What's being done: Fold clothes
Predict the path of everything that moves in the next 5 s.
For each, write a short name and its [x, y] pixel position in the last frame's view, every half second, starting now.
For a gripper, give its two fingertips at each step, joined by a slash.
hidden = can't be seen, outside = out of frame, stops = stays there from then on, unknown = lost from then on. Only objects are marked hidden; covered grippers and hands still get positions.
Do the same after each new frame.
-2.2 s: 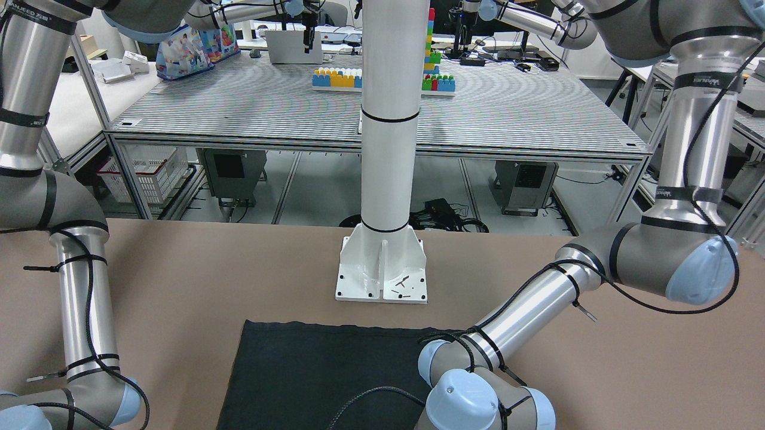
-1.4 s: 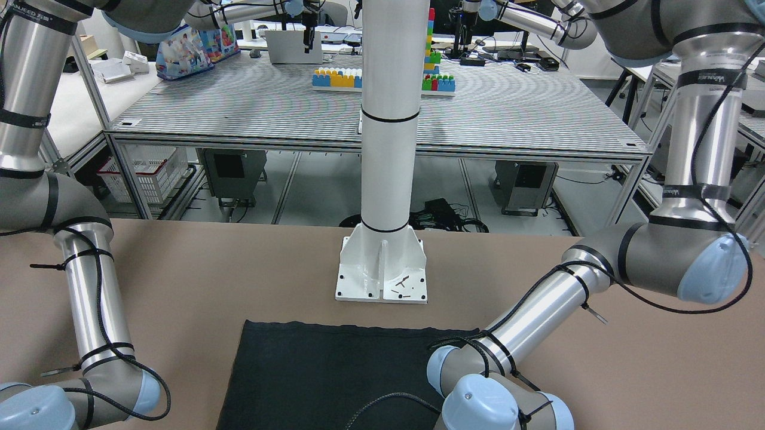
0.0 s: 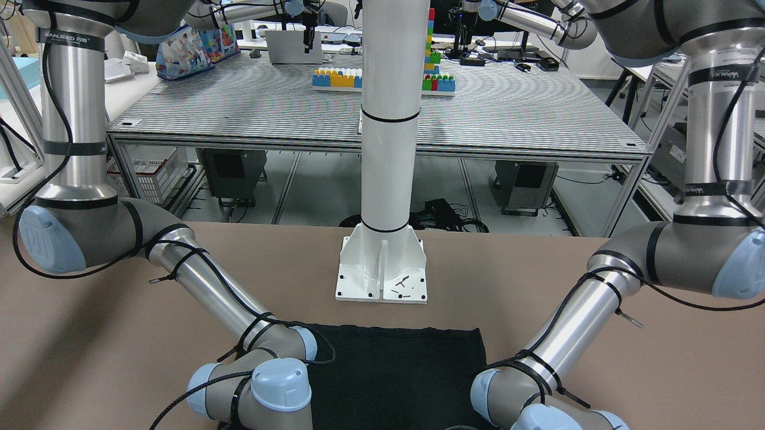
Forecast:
left gripper: outside outside outside [234, 381]/[273, 381] [241, 353]/[275, 353] [249, 322]/[277, 322] [251, 314]/[277, 314] [250, 314]/[277, 314] [240, 317]/[267, 317] [232, 320]/[257, 321] [238, 325]/[252, 325]
right gripper: outside outside outside [454, 381]/[491, 389] [458, 360]/[492, 366] [463, 336]/[493, 339] [467, 331]/[488, 333] [471, 332]/[480, 334] stops

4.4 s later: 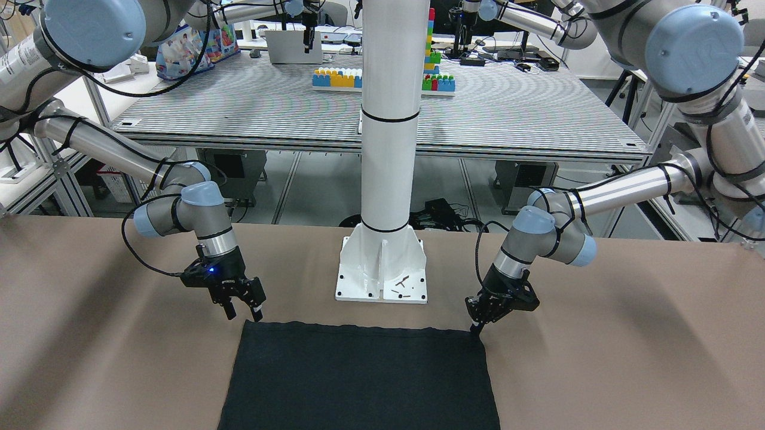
black T-shirt: [360, 380] [360, 380] [360, 380] [360, 380] [360, 377] [359, 372] [359, 366] [361, 358] [366, 348] [370, 344] [372, 370]
left gripper: [231, 319]/[258, 320] [237, 324]/[253, 324] [243, 328]/[249, 328] [245, 325]/[249, 325] [247, 317]/[251, 316] [249, 302]/[253, 302] [251, 288]/[255, 287] [252, 279]/[256, 278] [252, 274]/[257, 273] [249, 279]/[254, 278] [228, 338]/[233, 336]
right gripper: [472, 332]/[477, 333] [472, 332]/[477, 333] [472, 332]/[477, 333] [471, 331]/[476, 332] [469, 322]/[473, 323] [463, 300]/[467, 301] [457, 278]/[462, 279] [459, 267]/[464, 268] [468, 267]/[473, 268] [480, 276]/[485, 277] [509, 338]/[514, 340]

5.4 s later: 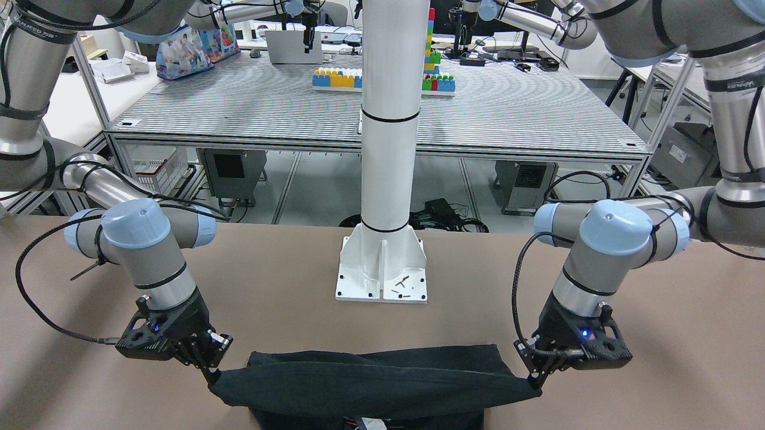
right gripper: [531, 385]/[537, 387] outside outside outside outside [522, 404]/[564, 418] [514, 396]/[546, 407] [502, 385]/[521, 393] [490, 374]/[497, 378] [495, 365]/[500, 368] outside

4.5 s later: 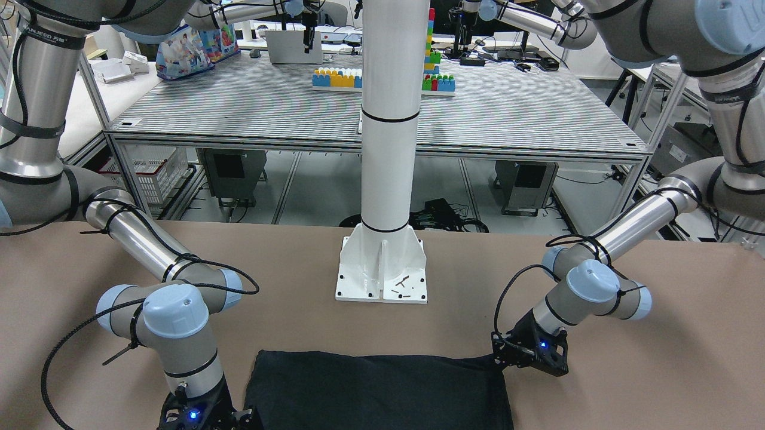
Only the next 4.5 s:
black T-shirt: [378, 393] [363, 396] [364, 401] [378, 407] [386, 411] stops

